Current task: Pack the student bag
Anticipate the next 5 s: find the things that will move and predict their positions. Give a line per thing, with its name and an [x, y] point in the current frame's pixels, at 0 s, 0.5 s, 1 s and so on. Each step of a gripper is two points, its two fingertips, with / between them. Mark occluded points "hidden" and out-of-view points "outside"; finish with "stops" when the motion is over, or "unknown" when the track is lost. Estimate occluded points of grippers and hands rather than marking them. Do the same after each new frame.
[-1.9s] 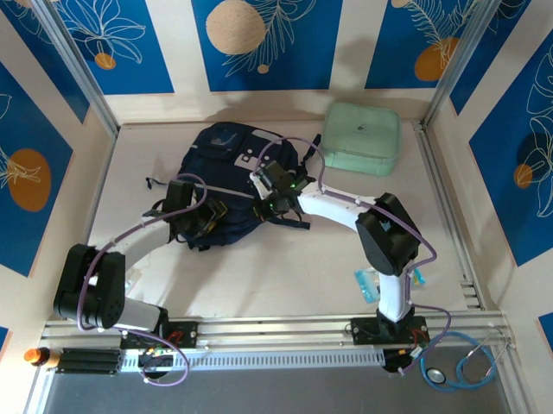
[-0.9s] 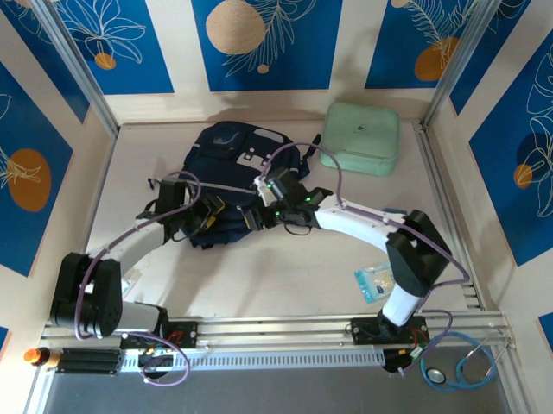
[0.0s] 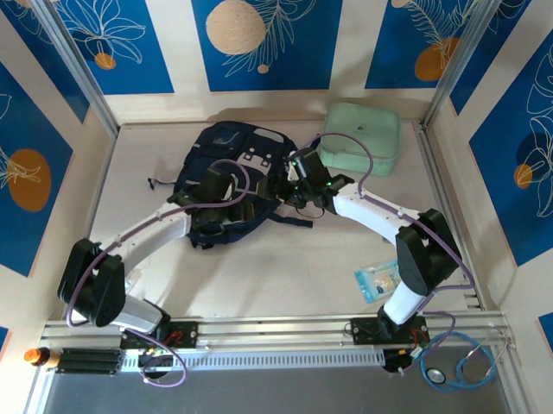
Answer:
navy blue backpack: [236, 179] [236, 179] [237, 181] [242, 187] [245, 188] [248, 189] [253, 189] [259, 189] [261, 187] [260, 184] [258, 180]
robot's left gripper: [234, 215]/[248, 212] [239, 214]/[243, 214] [246, 213]/[246, 213] [263, 213]/[263, 213] [263, 215]/[263, 215] [236, 218]/[236, 218] [237, 217]/[237, 217] [269, 219]/[269, 219] [268, 221]/[268, 221] [243, 222]/[243, 222] [231, 209]/[232, 210]
robot's right gripper: [261, 191]/[281, 197] [263, 192]/[283, 199] [268, 190]/[282, 199] [267, 191]/[276, 199] [272, 197]/[273, 198] [280, 196]/[280, 196] [286, 184]/[297, 191] [280, 201]/[292, 210] [284, 207]/[287, 209] [286, 203]/[287, 204] [285, 197]/[287, 198]

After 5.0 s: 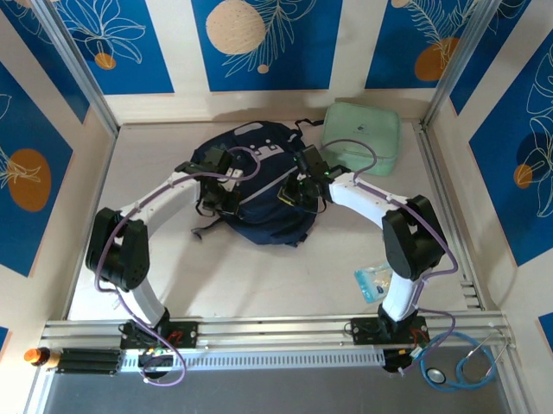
small blue wallet: hidden hidden hidden [391, 224] [378, 222] [366, 220] [364, 219] [355, 211] [345, 201] [340, 196] [333, 193]
robot's left gripper: [231, 209]/[232, 209] [203, 189]/[232, 192] [197, 186]/[227, 188] [200, 187]/[229, 191] [201, 187]/[230, 191] [202, 188]/[231, 191] [204, 190]/[233, 193] [223, 183]/[248, 189] [270, 190]/[285, 204] [277, 193]/[283, 199] [277, 191]/[280, 194]
robot's right gripper: [285, 197]/[287, 198] [317, 190]/[337, 198] [372, 211]/[392, 218] [373, 222]/[388, 228] [351, 212]/[365, 215] [351, 221]/[362, 220] [352, 222]/[362, 220] [356, 219]/[358, 218] [347, 201]/[347, 201] [341, 197]/[342, 197] [337, 195]/[337, 196]

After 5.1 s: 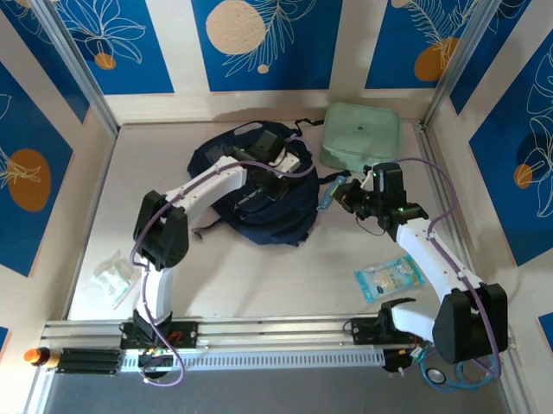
small blue wallet: [331, 192] [308, 184] [284, 177] [281, 179] [278, 181] [276, 182] hidden hidden hidden hidden hidden
robot's left gripper: [276, 189]/[280, 192] [276, 182]/[277, 183] [270, 162]/[271, 162] [272, 159]/[272, 159] [272, 160]/[272, 160] [273, 162]/[273, 162] [269, 160]/[278, 161] [230, 185]/[243, 180] [229, 194]/[238, 188] [239, 189]/[239, 189] [252, 186]/[252, 186]
robot's right gripper: [334, 194]/[334, 194] [312, 184]/[313, 185] [289, 176]/[289, 177] [283, 173]/[288, 181] [289, 180]/[292, 183] [278, 175]/[279, 177] [299, 178]/[302, 184] [313, 193]/[324, 204] [305, 196]/[316, 206] [292, 195]/[304, 203] [260, 210]/[273, 212]

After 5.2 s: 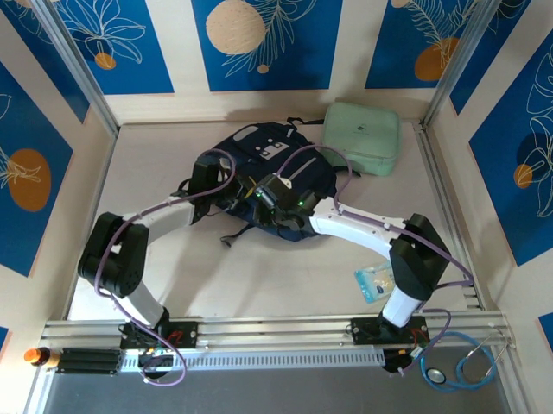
navy blue backpack: [271, 179] [271, 179] [272, 178] [273, 177] [274, 176] [275, 176] [273, 176] [265, 177] [256, 179] [246, 180] [245, 180]
robot's left gripper: [256, 186]/[256, 186] [256, 185]/[256, 185] [256, 185]/[256, 185] [254, 185]/[254, 185] [255, 184]/[255, 184] [254, 183]/[254, 183] [248, 183]/[251, 180] [207, 197]/[215, 188] [207, 198]/[213, 191] [204, 200]/[209, 193] [209, 195]/[209, 195]
robot's right gripper: [262, 213]/[273, 214] [264, 207]/[270, 207] [269, 207]/[269, 207] [283, 213]/[284, 213] [302, 206]/[305, 206] [299, 209]/[306, 208] [298, 205]/[299, 205] [246, 207]/[246, 206] [230, 209]/[230, 208] [229, 209]/[230, 209] [233, 211]/[234, 211]

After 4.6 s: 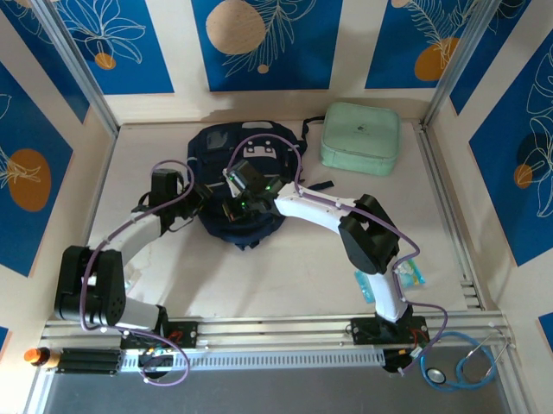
navy blue backpack: [245, 180] [245, 180] [245, 180] [238, 179] [227, 177] [225, 176] [225, 176] [226, 176] [229, 177] [240, 182] [239, 182]
robot's left gripper: [204, 200]/[209, 193] [210, 195]/[210, 195] [209, 195]/[209, 195] [188, 195]/[192, 189] [185, 191]/[190, 181] [193, 199]/[195, 190] [198, 195]/[198, 194] [198, 194]/[198, 194] [209, 192]/[209, 192] [232, 199]/[242, 190] [172, 177]/[201, 170]
robot's right gripper: [229, 209]/[229, 209] [238, 213]/[239, 213] [273, 203]/[274, 203] [251, 196]/[251, 195] [216, 203]/[216, 203] [215, 204]/[215, 203] [232, 207]/[232, 206] [253, 195]/[253, 195] [263, 188]/[263, 188] [298, 176]/[319, 177] [347, 162]/[381, 169]

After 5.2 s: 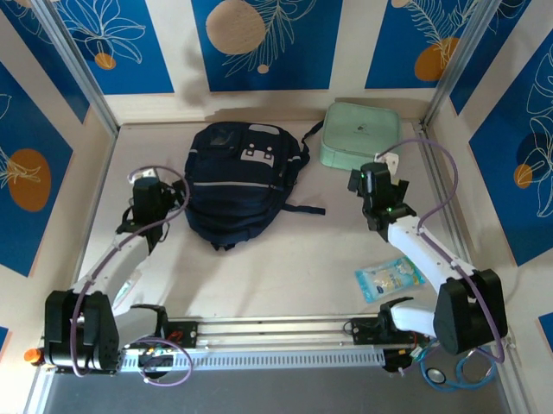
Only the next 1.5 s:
robot's left gripper: [149, 196]/[178, 185] [139, 211]/[169, 202] [152, 202]/[182, 199] [155, 202]/[185, 199]
robot's right gripper: [363, 174]/[396, 181] [371, 204]/[402, 211] [362, 194]/[391, 196] [347, 198]/[375, 196]

